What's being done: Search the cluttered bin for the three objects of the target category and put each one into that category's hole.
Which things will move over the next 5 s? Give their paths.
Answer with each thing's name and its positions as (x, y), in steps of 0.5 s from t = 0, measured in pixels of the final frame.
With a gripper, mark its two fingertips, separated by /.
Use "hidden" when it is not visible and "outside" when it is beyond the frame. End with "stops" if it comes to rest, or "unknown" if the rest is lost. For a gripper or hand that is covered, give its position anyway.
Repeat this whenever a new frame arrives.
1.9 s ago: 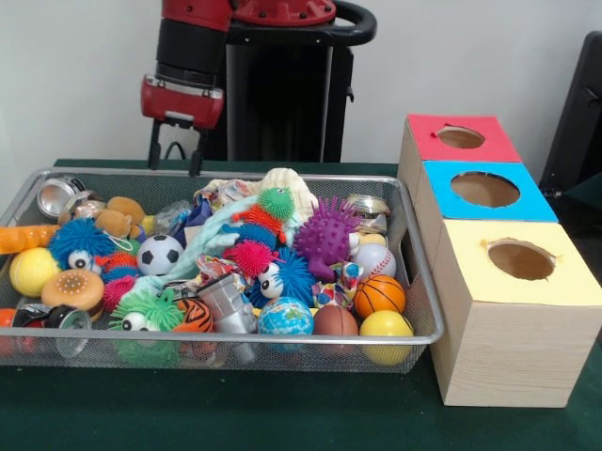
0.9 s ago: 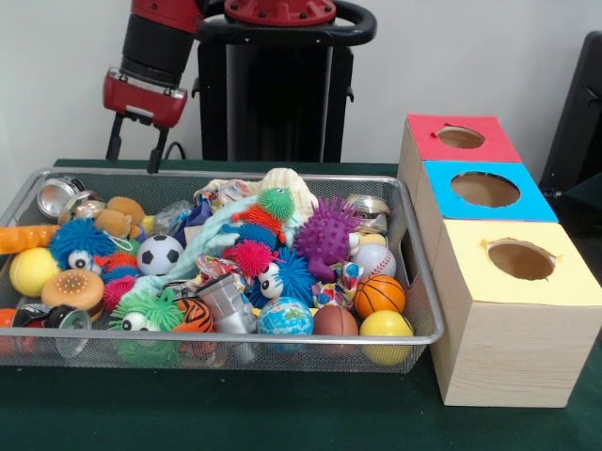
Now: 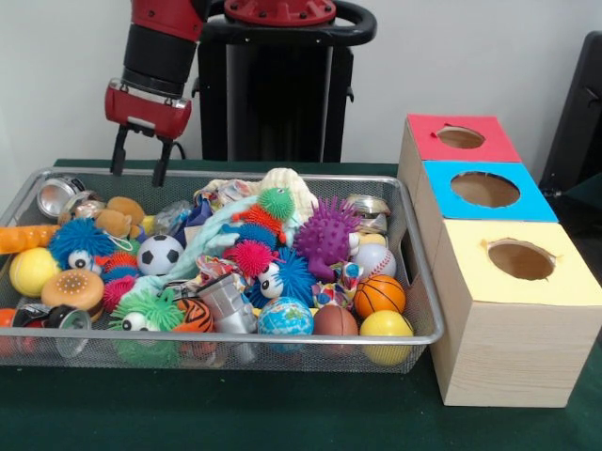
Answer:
crushed clear plastic bottle: (172, 219) (172, 219) (172, 219) (171, 218) (166, 217) (160, 214) (156, 214) (152, 218) (161, 197) (189, 171) (229, 150)
gripper: (147, 184)/(117, 175) (166, 195)/(135, 188) (205, 205)/(175, 198) (196, 204)/(166, 195) (180, 205)/(151, 195) (165, 208)/(136, 196) (155, 209)/(135, 200) (140, 209)/(139, 209) (149, 182)/(147, 182) (172, 156)/(171, 155) (228, 128)/(227, 127)

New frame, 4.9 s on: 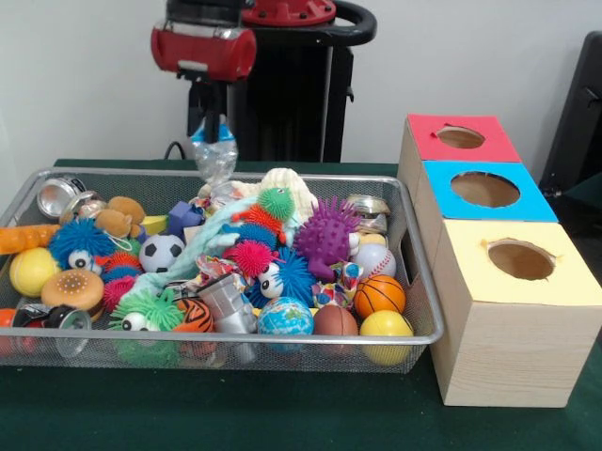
crushed clear plastic bottle: (214, 154) (288, 135) (388, 136) (449, 144) (472, 156) (481, 165) hidden hidden hidden hidden hidden
gripper: (211, 134)/(209, 134) (283, 120)/(281, 119) (382, 121)/(380, 121) (443, 129)/(441, 129) (464, 140)/(462, 140) (473, 153)/(470, 153) (494, 161)/(458, 157) (504, 119)/(465, 115) (413, 99)/(375, 94) (304, 131)/(271, 122) (208, 170)/(177, 160)

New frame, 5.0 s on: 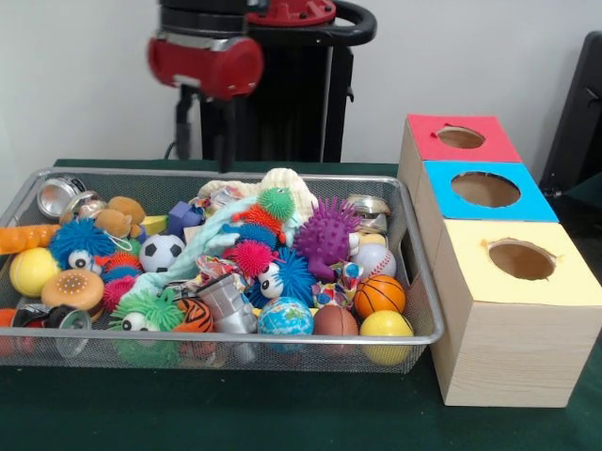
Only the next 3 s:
gripper: (221, 166)/(190, 156) (118, 187)/(91, 176) (60, 165)/(32, 156) (61, 149)/(29, 142) (75, 132)/(39, 128) (64, 108)/(29, 105) (43, 99)/(9, 97)

